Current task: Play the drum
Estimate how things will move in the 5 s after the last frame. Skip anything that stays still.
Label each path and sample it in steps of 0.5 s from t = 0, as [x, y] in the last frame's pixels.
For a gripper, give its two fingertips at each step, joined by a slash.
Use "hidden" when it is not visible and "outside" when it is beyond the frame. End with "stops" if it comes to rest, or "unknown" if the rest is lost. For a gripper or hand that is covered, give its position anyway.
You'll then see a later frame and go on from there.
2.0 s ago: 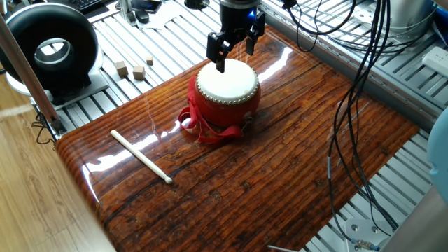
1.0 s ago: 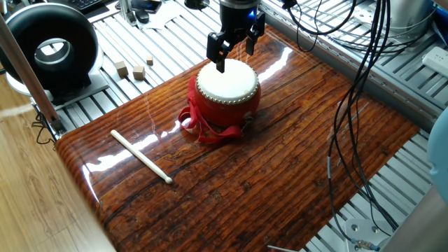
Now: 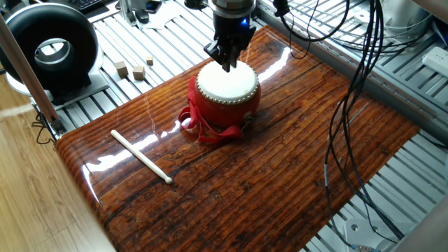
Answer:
gripper: [229, 68]/[229, 68] [215, 80]/[215, 80] [205, 92]/[205, 92] [203, 97]/[204, 97] [207, 96]/[207, 96] [204, 104]/[204, 104] [222, 100]/[223, 100] [227, 98]/[228, 98] [179, 119]/[190, 109] [164, 131]/[175, 122] [154, 142]/[171, 126]

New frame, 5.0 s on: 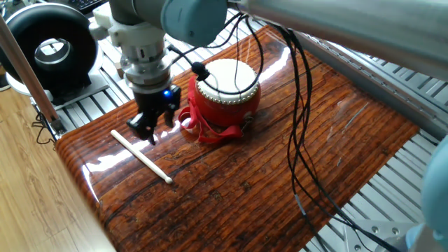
pale wooden drumstick: [141, 157] [141, 157] [141, 157] [141, 157] [141, 157] [141, 157] [141, 157] [141, 157] [144, 152] [153, 138] [167, 124]
gripper: [152, 143]/[168, 128] [131, 147]/[146, 135] [128, 144]/[141, 135] [129, 147]/[142, 138] [130, 153]/[142, 145] [129, 156]/[140, 149] [130, 155]/[139, 149] [136, 151]/[137, 151] [137, 147]/[137, 146] [148, 132]/[148, 132] [163, 118]/[164, 118]

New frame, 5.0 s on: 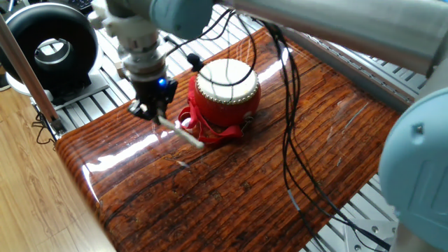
pale wooden drumstick: [167, 124] [186, 108] [198, 97] [200, 98] [198, 98] [201, 87] [207, 81] [207, 79] [207, 76] [216, 68] [221, 68]
gripper: [160, 121]/[160, 121] [178, 107]/[178, 107] [191, 96]/[191, 96] [190, 94]/[190, 94] [188, 97]/[188, 97] [191, 86]/[191, 86] [199, 78]/[200, 77] [193, 83]/[193, 83] [197, 74]/[197, 74] [212, 67]/[212, 67] [211, 68]/[211, 68]

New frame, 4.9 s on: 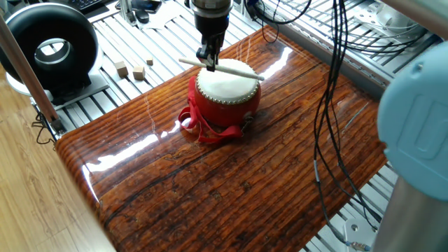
pale wooden drumstick: [221, 69] [222, 65] [219, 63] [217, 63] [198, 58] [185, 52] [187, 53] [207, 72] [205, 68] [198, 63] [184, 52]
gripper: [212, 68]/[212, 68] [213, 65]/[214, 65] [210, 64]/[210, 63] [208, 63]/[208, 63] [191, 61]/[191, 61] [175, 48]/[175, 48] [183, 59]/[183, 58] [199, 73]/[199, 72] [198, 68]/[199, 68] [191, 64]/[191, 63] [176, 51]/[176, 51]

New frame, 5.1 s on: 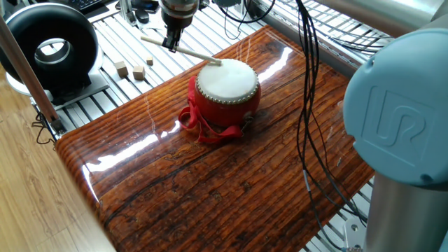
pale wooden drumstick: [181, 50] [194, 55] [207, 60] [218, 64] [222, 65] [226, 68] [226, 73] stops
gripper: [173, 50]/[173, 49] [183, 57]/[183, 56] [198, 63]/[198, 63] [210, 65]/[210, 65] [216, 65]/[216, 65] [216, 71]/[219, 63] [216, 75]/[221, 63] [216, 70]/[219, 65] [209, 67]/[209, 67] [205, 71]/[205, 70] [201, 71]/[201, 71]

